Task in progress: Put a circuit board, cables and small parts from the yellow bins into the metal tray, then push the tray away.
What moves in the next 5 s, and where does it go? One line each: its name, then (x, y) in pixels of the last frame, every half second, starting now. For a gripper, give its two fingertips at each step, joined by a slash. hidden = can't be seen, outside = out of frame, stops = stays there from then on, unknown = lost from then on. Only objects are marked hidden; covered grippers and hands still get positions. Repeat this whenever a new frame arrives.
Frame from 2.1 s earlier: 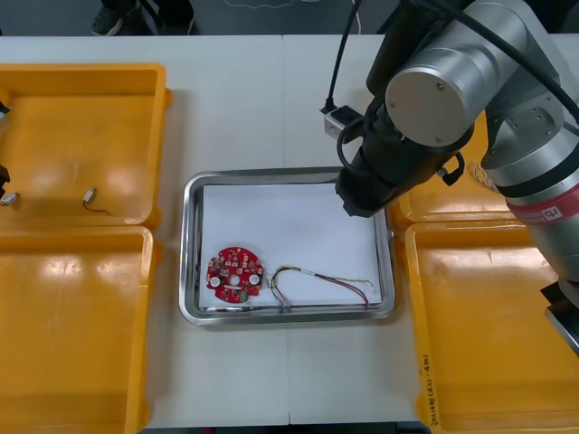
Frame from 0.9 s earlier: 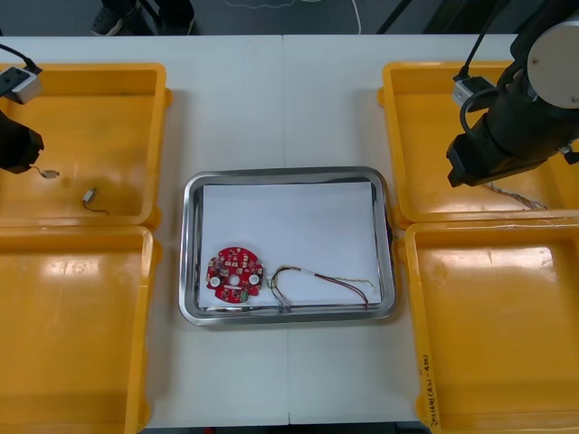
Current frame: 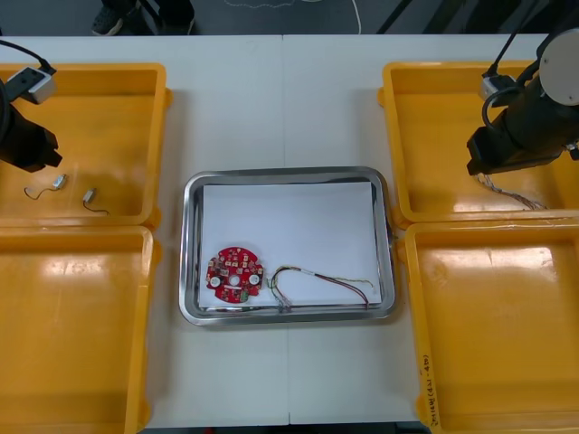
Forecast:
small silver motor with wire: (55, 184) (55, 184) (55, 184) hidden hidden hidden (45, 166) (33, 146) (72, 152) (126, 162) (185, 183)
grey twisted cable: (505, 191) (505, 191) (505, 191) (505, 191) (505, 191) (505, 191) (505, 191) (507, 191) (506, 184) (506, 176) (504, 170)
left gripper: (55, 160)/(34, 169) (52, 176)/(26, 185) (65, 180)/(42, 191) (72, 185)/(50, 195) (70, 182)/(52, 190) (62, 173)/(50, 179) (54, 162)/(47, 167) (42, 143)/(35, 147) (82, 148)/(74, 152) (134, 157)/(126, 162) (192, 177)/(184, 182)
right gripper: (471, 168)/(493, 172) (483, 171)/(507, 178) (490, 181)/(516, 188) (494, 188)/(520, 196) (495, 193)/(522, 201) (494, 197)/(521, 206) (496, 199)/(519, 207) (506, 196)/(511, 199) (507, 187)/(512, 190) (506, 175)/(512, 178) (500, 161)/(505, 165)

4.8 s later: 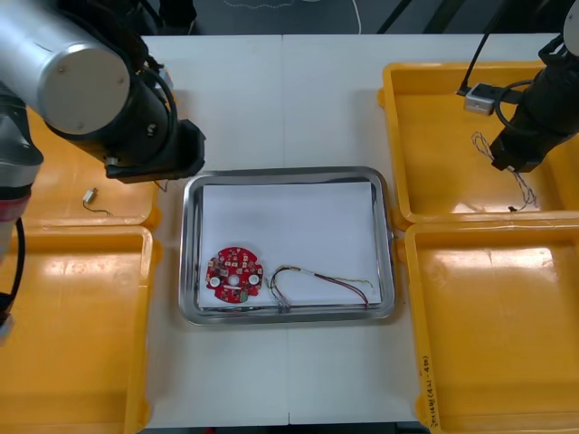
small silver motor with wire: (170, 172) (203, 196) (218, 209) (223, 217) (226, 222) stops
grey twisted cable: (508, 171) (490, 168) (447, 167) (431, 173) (430, 175) (426, 177) (405, 186) (365, 196) (329, 206) (320, 212) (320, 216)
left gripper: (177, 166)/(169, 171) (210, 191)/(202, 196) (224, 205)/(216, 209) (230, 210)/(217, 216) (240, 207)/(212, 220) (234, 196)/(205, 209) (196, 164)/(168, 176) (156, 138)/(125, 149) (113, 130)/(76, 138) (87, 135)/(49, 137) (88, 154)/(55, 151)
right gripper: (505, 164)/(510, 167) (485, 158)/(491, 162) (443, 159)/(448, 163) (428, 167)/(434, 171) (425, 168)/(430, 171) (421, 171)/(426, 174) (400, 179)/(405, 183) (358, 193)/(363, 197) (324, 209)/(330, 211) (316, 218)/(321, 219) (312, 220)/(322, 222)

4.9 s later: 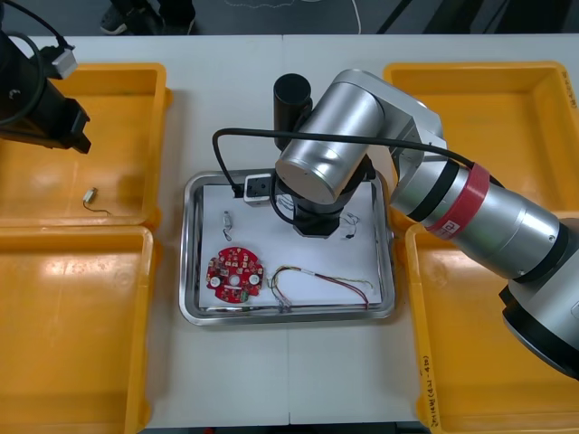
small silver motor with wire: (90, 198) (90, 198) (90, 198) (90, 198) (90, 198) (90, 198) (90, 198) (83, 182) (74, 162) (75, 147) (116, 147)
left gripper: (86, 149)/(52, 146) (94, 173)/(69, 169) (99, 180)/(74, 181) (103, 188)/(80, 192) (105, 194)/(83, 200) (103, 199)/(84, 204) (95, 196)/(86, 201) (86, 178)/(78, 182) (76, 156)/(68, 160) (77, 138)/(69, 143) (118, 139)/(109, 144)
right gripper: (315, 220)/(320, 222) (302, 222)/(331, 225) (318, 220)/(346, 225) (333, 219)/(361, 224) (364, 219)/(391, 227) (416, 223)/(444, 233) (462, 228)/(491, 239) (485, 236)/(514, 246) (503, 245)/(530, 255) (517, 253)/(544, 262) (517, 257)/(545, 266)

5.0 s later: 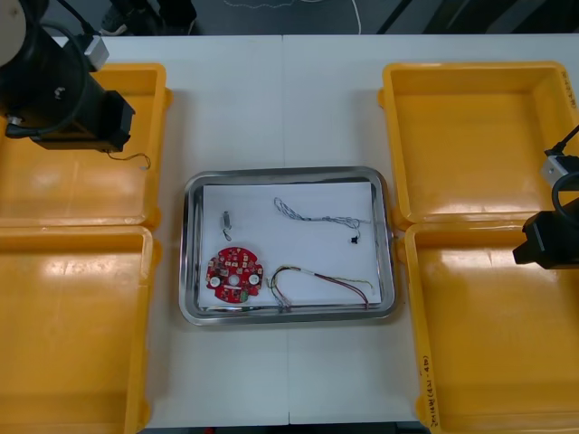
small silver motor with wire: (116, 147) (179, 156) (223, 177) (235, 195) (242, 203) (244, 210) stops
left gripper: (118, 139)/(109, 144) (180, 148)/(172, 153) (223, 169)/(215, 174) (235, 188)/(227, 192) (242, 197)/(233, 201) (248, 201)/(233, 211) (251, 199)/(224, 215) (245, 189)/(217, 204) (212, 158)/(181, 170) (151, 136)/(117, 146) (99, 154)/(66, 164)

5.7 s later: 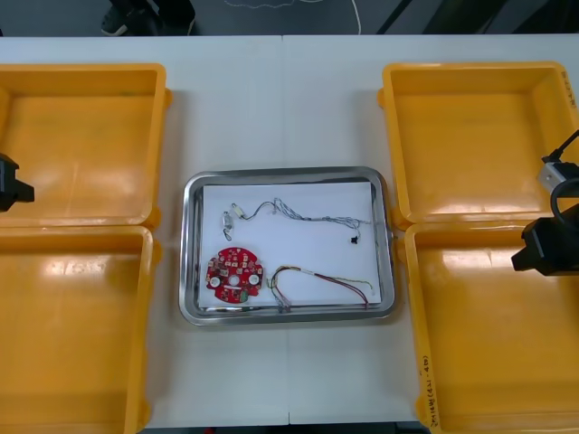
right gripper: (515, 263)/(544, 272) (482, 267)/(510, 278) (449, 271)/(477, 284) (411, 275)/(439, 290) (362, 282)/(391, 298) (320, 284)/(345, 303) (296, 287)/(314, 312) (280, 292)/(291, 322) (279, 296)/(286, 327) (277, 300)/(281, 332) (276, 304)/(278, 335)

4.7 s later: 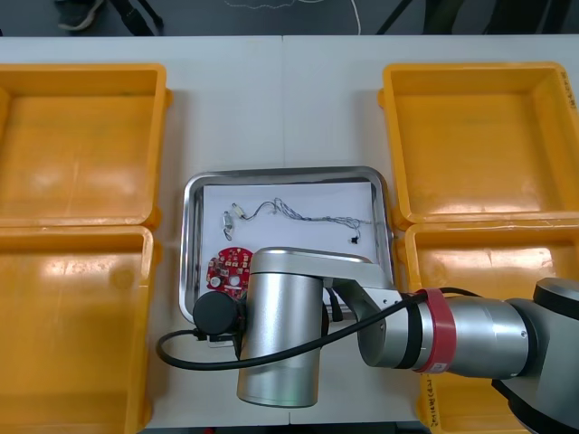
small silver motor with wire: (226, 222) (226, 222) (227, 227) (226, 222) (225, 213) (224, 198) (223, 178) (224, 156) (225, 133) (234, 110) (233, 95)
small silver motor with wire: (242, 211) (242, 211) (242, 215) (241, 211) (240, 202) (240, 187) (240, 168) (240, 146) (240, 124) (249, 104) (247, 90)
grey twisted cable: (320, 218) (320, 218) (320, 222) (319, 218) (318, 211) (316, 196) (314, 176) (313, 154) (312, 131) hidden hidden
metal tray with white liner: (287, 245) (287, 245) (287, 249) (286, 244) (284, 236) (283, 221) (282, 200) (282, 175) (282, 151) (285, 129) (283, 114)
round red circuit board: (234, 275) (234, 275) (234, 278) (233, 273) (231, 263) (230, 247) (231, 226) (232, 201) (233, 176) (237, 151) (236, 135)
multicoloured wire harness: hidden hidden hidden hidden hidden hidden hidden hidden hidden (311, 161) (309, 144)
right gripper: (277, 302)/(280, 335) (275, 305)/(277, 335) (275, 316)/(276, 323) (274, 312)/(274, 319) (272, 303)/(273, 310) (272, 285)/(273, 293) (272, 262)/(273, 269) (273, 235)/(274, 242) (273, 207)/(274, 214) (276, 181)/(277, 188) (277, 164)/(278, 171)

